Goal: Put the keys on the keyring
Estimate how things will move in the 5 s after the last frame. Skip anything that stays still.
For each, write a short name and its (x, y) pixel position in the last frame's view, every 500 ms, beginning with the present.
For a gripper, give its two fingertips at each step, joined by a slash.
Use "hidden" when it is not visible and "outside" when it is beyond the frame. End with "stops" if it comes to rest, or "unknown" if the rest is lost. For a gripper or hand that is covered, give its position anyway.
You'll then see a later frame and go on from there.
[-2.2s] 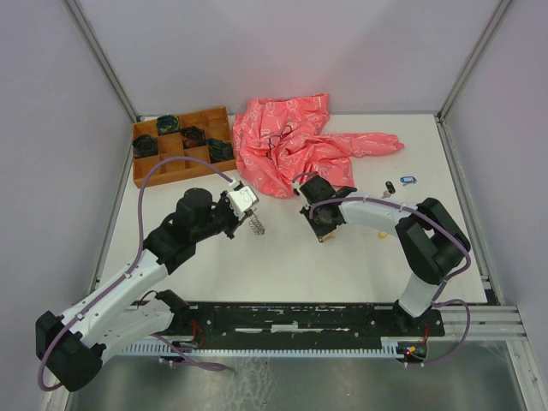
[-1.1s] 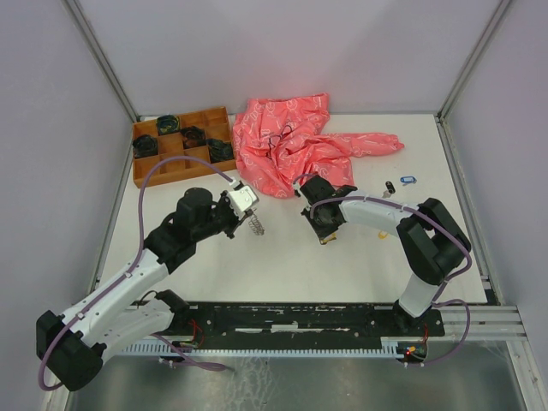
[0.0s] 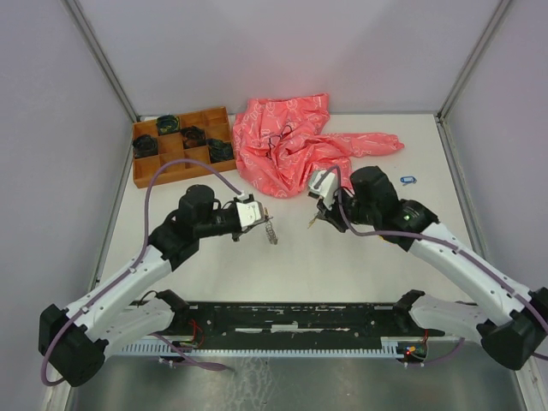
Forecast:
key with yellow tag: (313, 221) (307, 223) (295, 228) (288, 227) stops
robot's right gripper: (318, 215)/(318, 215) (308, 220)/(308, 220) (295, 225)/(295, 225) (288, 224)/(288, 224) stops

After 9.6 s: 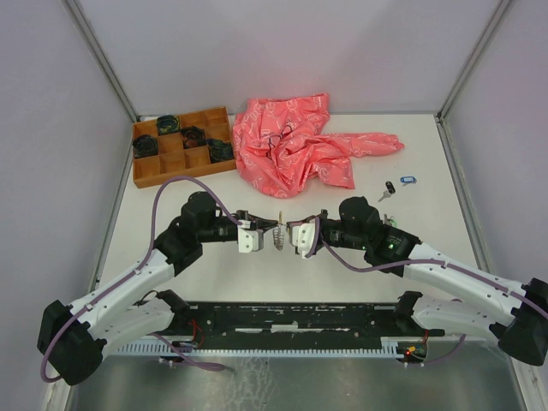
robot's right gripper: (287, 224)/(287, 224) (287, 223)/(287, 223) (286, 223)/(286, 223) (284, 222)/(284, 222) (286, 220)/(286, 220) (288, 222)/(288, 222) (294, 220)/(294, 220) (297, 218)/(297, 218) (295, 225)/(295, 225) stops

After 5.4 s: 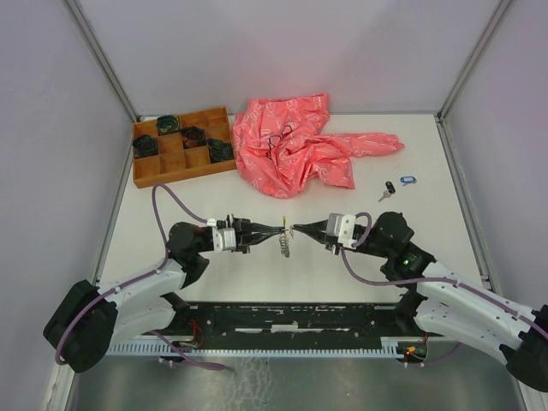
metal keyring with coiled rings: (284, 241) (284, 241) (284, 240) (285, 239) (287, 239) (288, 237) (288, 236) (288, 236) (272, 227) (272, 231) (277, 243)
robot's left gripper: (284, 229)/(284, 229) (284, 229)/(284, 229) (285, 229)/(285, 229) (285, 228)/(285, 228) (287, 228)/(287, 228) (287, 226)/(287, 226) (288, 227)/(288, 227) (289, 225)/(289, 225) (272, 216)/(272, 216) (270, 221)/(270, 221) (278, 234)/(278, 234)
robot's right gripper: (293, 226)/(293, 226) (293, 229)/(293, 229) (292, 229)/(292, 229) (292, 227)/(292, 227) (291, 227)/(291, 227) (292, 227)/(292, 227) (292, 226)/(292, 226) (289, 224)/(289, 224) (303, 222)/(303, 222) (305, 236)/(308, 230) (291, 236)/(292, 230)

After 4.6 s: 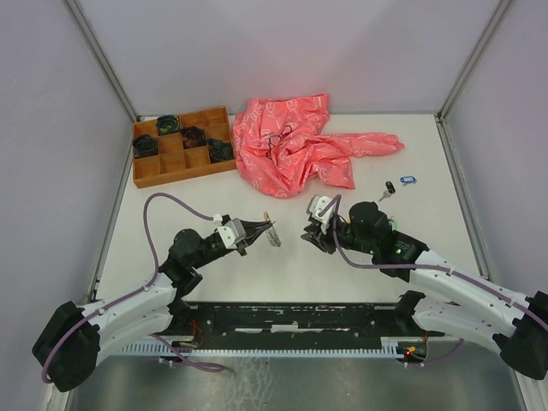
metal keyring with coiled rings: (272, 232) (278, 245) (281, 246) (282, 246) (284, 248) (286, 254) (288, 256) (289, 256) (284, 249) (273, 239) (263, 235)
robot's left gripper: (272, 223)/(272, 223) (279, 235)/(279, 235) (281, 237)/(281, 237) (282, 237)/(282, 237) (283, 236)/(283, 237) (284, 242)/(285, 244) (287, 246)/(287, 247) (289, 249)/(289, 249) (283, 237)/(283, 237) (272, 226)/(272, 226) (262, 227)/(262, 227)
robot's right gripper: (301, 236)/(304, 230) (290, 236)/(291, 231) (285, 240)/(286, 235) (284, 236)/(284, 236) (287, 238)/(287, 238) (289, 244)/(289, 244) (290, 246)/(290, 246) (291, 247)/(291, 247) (300, 231)/(304, 216) (328, 215)/(340, 207) (346, 222)/(357, 219)

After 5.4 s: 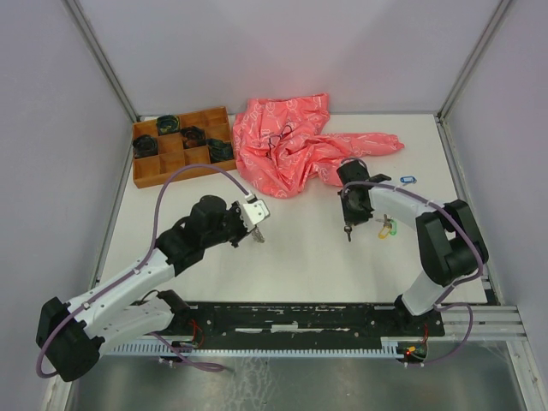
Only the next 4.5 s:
metal keyring with coiled rings: (257, 233) (258, 236) (257, 234) (261, 235) (271, 237) (281, 231) (276, 242) stops
key with yellow tag: (349, 231) (349, 231) (348, 231) (333, 214) (312, 219) (303, 231) (294, 232) (287, 237) (285, 239) hidden
robot's left gripper: (256, 223)/(256, 223) (255, 223)/(255, 223) (255, 223)/(255, 223) (260, 223)/(260, 223) (271, 225)/(271, 225) (280, 221)/(280, 221) (276, 231)/(276, 231) (277, 233)/(277, 233) (277, 233)/(277, 233) (273, 229)/(273, 229)
robot's right gripper: (351, 224)/(356, 223) (350, 223)/(352, 223) (350, 224)/(350, 224) (333, 207)/(333, 207) (315, 213)/(315, 213) (303, 226)/(303, 226) (295, 228)/(295, 228) (287, 234)/(287, 234) (285, 235)/(285, 235) (295, 228)/(295, 228)

